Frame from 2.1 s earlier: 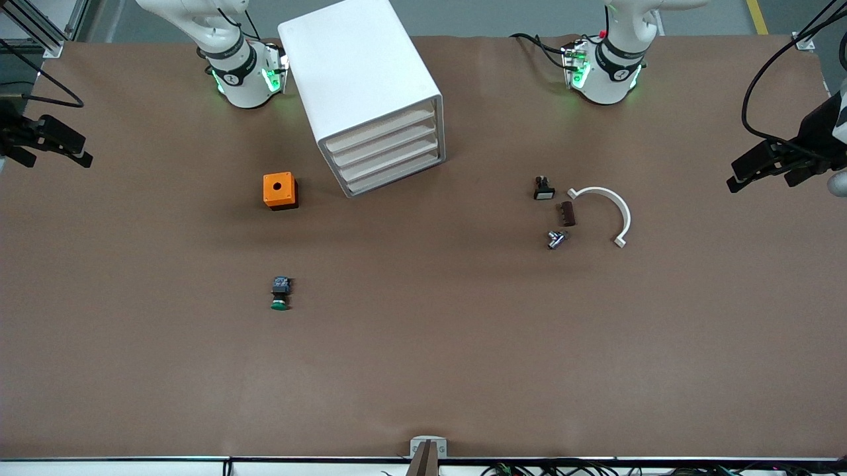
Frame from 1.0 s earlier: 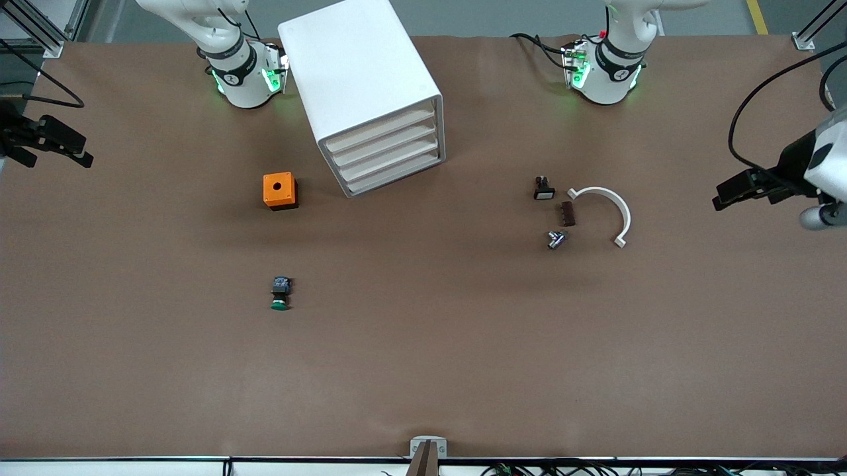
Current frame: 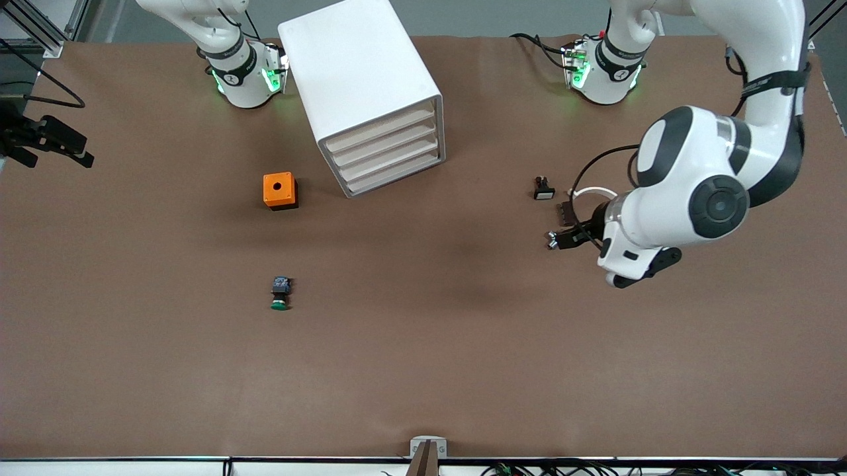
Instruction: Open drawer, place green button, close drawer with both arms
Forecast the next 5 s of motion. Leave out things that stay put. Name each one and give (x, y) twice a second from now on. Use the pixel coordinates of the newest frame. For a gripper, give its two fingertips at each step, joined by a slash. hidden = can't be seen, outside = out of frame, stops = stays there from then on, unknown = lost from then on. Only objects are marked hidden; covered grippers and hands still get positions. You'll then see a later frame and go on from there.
white drawer: (376, 134) (376, 134) (376, 134) (376, 134) (376, 134) (376, 134) (376, 134) (376, 134) (377, 136) (383, 147) (394, 168)
robot's left gripper: (560, 237)/(599, 219) (501, 238)/(524, 204) (460, 227)/(469, 190) (435, 203)/(437, 173) (420, 178)/(420, 164) (414, 161)/(413, 150) (408, 148)/(407, 140) (401, 137)/(400, 132) (404, 142)/(403, 140) (411, 154)/(411, 153) (422, 176)/(422, 175)
robot's right gripper: (37, 163)/(90, 163) (37, 163)/(90, 163) (38, 163)/(90, 163) (38, 163)/(90, 163) (38, 163)/(90, 163) (35, 163)/(88, 164) (35, 162)/(88, 162) (72, 197)/(120, 197) (93, 235)/(138, 236) (197, 268)/(236, 275) (240, 277)/(274, 285)

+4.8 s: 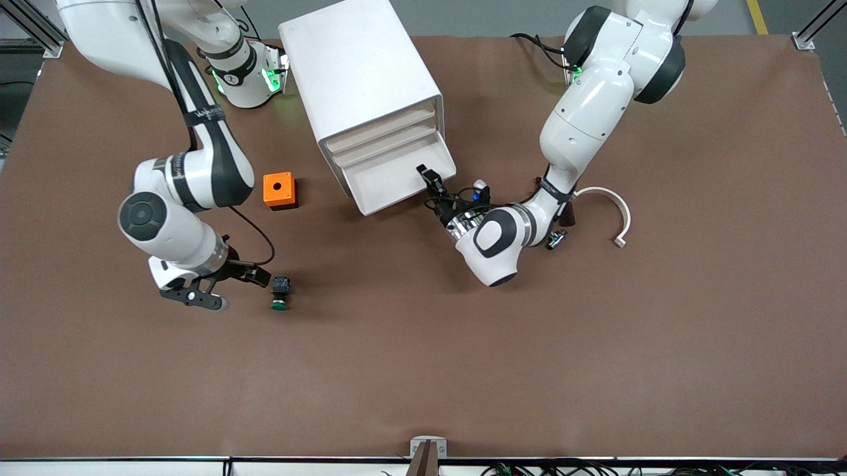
green push button: (281, 292) (281, 292) (281, 292) (281, 292) (281, 292) (280, 292) (280, 291) (282, 277) (330, 228) (368, 201) (396, 187)
white drawer: (390, 161) (400, 181) stops
robot's left gripper: (419, 167)/(418, 166) (428, 191)/(427, 189) (426, 208)/(427, 191) (427, 231)/(439, 200) (437, 249)/(457, 217) (447, 273)/(475, 246) (455, 282)/(488, 262) stops
robot's right gripper: (227, 275)/(263, 283) (257, 277)/(290, 285) (267, 281)/(298, 288) (266, 281)/(298, 289) (265, 284)/(297, 290) (269, 285)/(296, 290) (275, 287)/(290, 290) (277, 267)/(292, 272) (331, 214)/(344, 224) (375, 186)/(385, 199) (405, 178)/(413, 190)

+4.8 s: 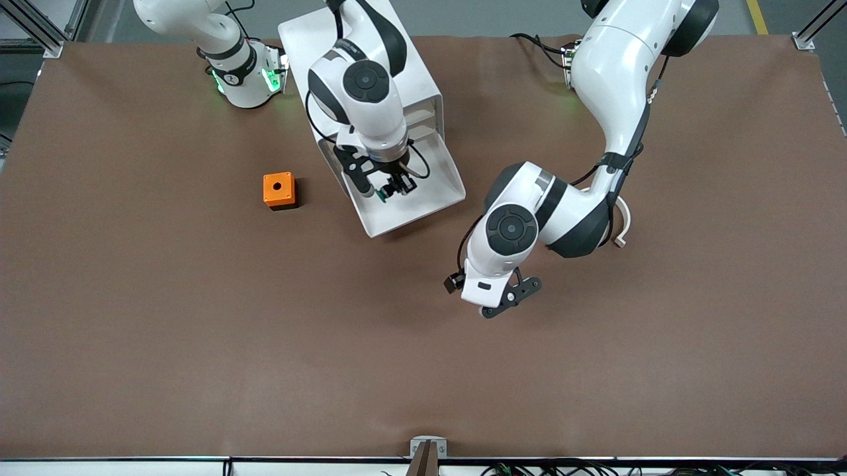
green push button: (390, 188) (405, 187) (416, 188) (419, 189) (420, 189) (420, 189) (420, 189) (420, 189) (420, 189) hidden hidden
robot's left gripper: (458, 285)/(491, 265) (457, 284)/(491, 265) (453, 281)/(487, 262) (451, 279)/(485, 261) (447, 276)/(481, 258) (439, 270)/(473, 253) (430, 263)/(464, 247) (419, 262)/(451, 245) (414, 259)/(446, 243) (405, 246)/(437, 231) (395, 232)/(426, 217)
robot's right gripper: (396, 178)/(405, 191) (412, 180)/(419, 193) (422, 179)/(429, 191) (421, 178)/(429, 193) (418, 176)/(435, 204) (378, 204)/(404, 231) (290, 226)/(326, 245) (185, 233)/(229, 244) (97, 217)/(143, 223) (77, 219)/(126, 222) (59, 221)/(108, 222)

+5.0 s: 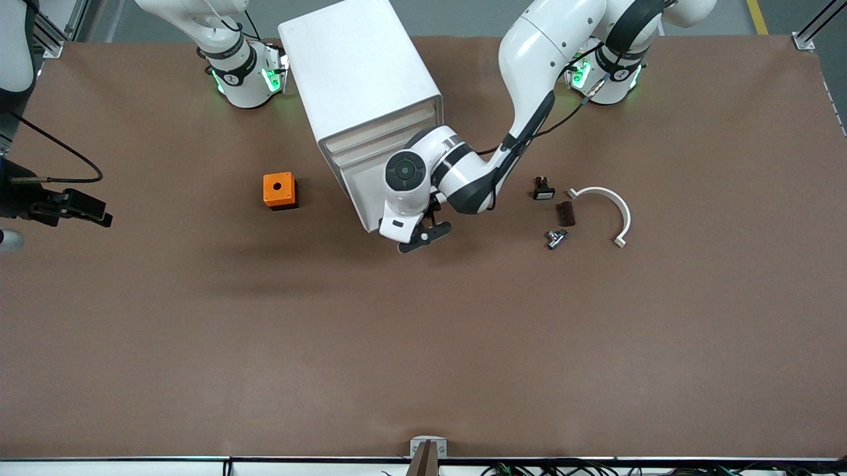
white drawer: (397, 176) (387, 156) (379, 139) stops
robot's left gripper: (394, 230)/(425, 216) (383, 207)/(414, 194) (375, 189)/(406, 176) (370, 181)/(399, 166) (369, 181)/(399, 165) (385, 206)/(416, 188) (476, 204)/(517, 188) (592, 205)/(639, 194) (671, 206)/(721, 197) (685, 194)/(737, 187) (694, 188)/(745, 183)
robot's right gripper: (59, 221)/(108, 222) (43, 222)/(94, 223) (38, 209)/(89, 211) (42, 193)/(94, 193) (38, 179)/(93, 178) (33, 169)/(88, 168) (32, 168)/(87, 167) (19, 161)/(75, 160) (17, 154)/(73, 153) stops

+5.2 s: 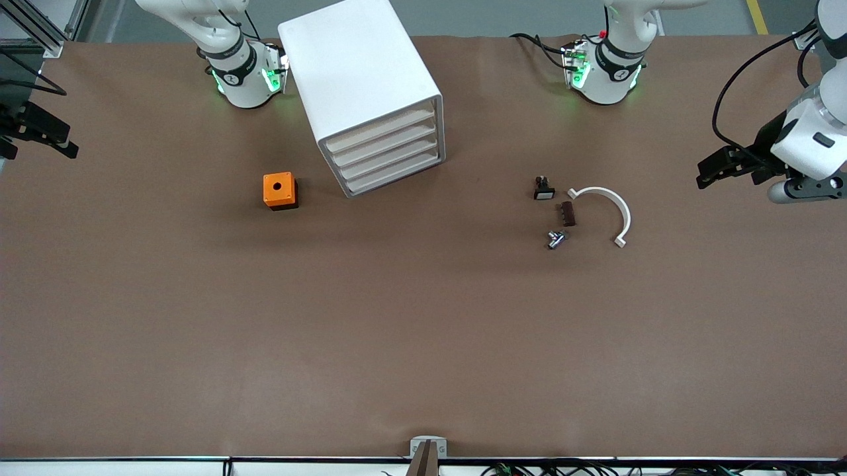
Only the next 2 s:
robot's left gripper: (700, 185)/(750, 180) (710, 187)/(762, 182) (734, 186)/(789, 181) stops

